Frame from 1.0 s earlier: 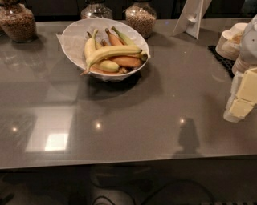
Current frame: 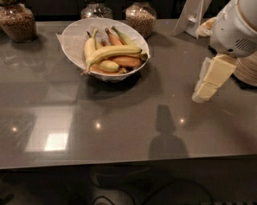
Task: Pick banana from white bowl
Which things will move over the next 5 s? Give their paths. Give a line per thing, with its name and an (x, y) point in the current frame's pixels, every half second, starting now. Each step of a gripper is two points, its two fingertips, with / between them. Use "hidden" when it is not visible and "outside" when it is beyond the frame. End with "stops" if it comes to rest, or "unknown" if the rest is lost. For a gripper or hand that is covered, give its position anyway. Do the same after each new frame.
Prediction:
robot gripper: (198, 100)/(198, 32) (168, 82)/(170, 21) (153, 72)/(155, 15) (142, 66)/(145, 14) (128, 60)/(132, 16) (120, 56)/(124, 21) (116, 54)/(120, 26) (114, 55)/(117, 31) (113, 56)/(115, 35) (112, 56)/(114, 40) (112, 55)/(114, 42)

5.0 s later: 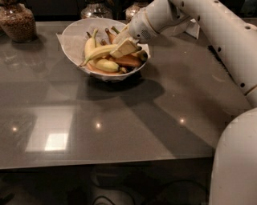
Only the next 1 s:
long yellow banana: (110, 50) (111, 48) (115, 42)
robot gripper: (112, 55)/(114, 42) (114, 53)/(115, 40) (119, 46)/(120, 34)

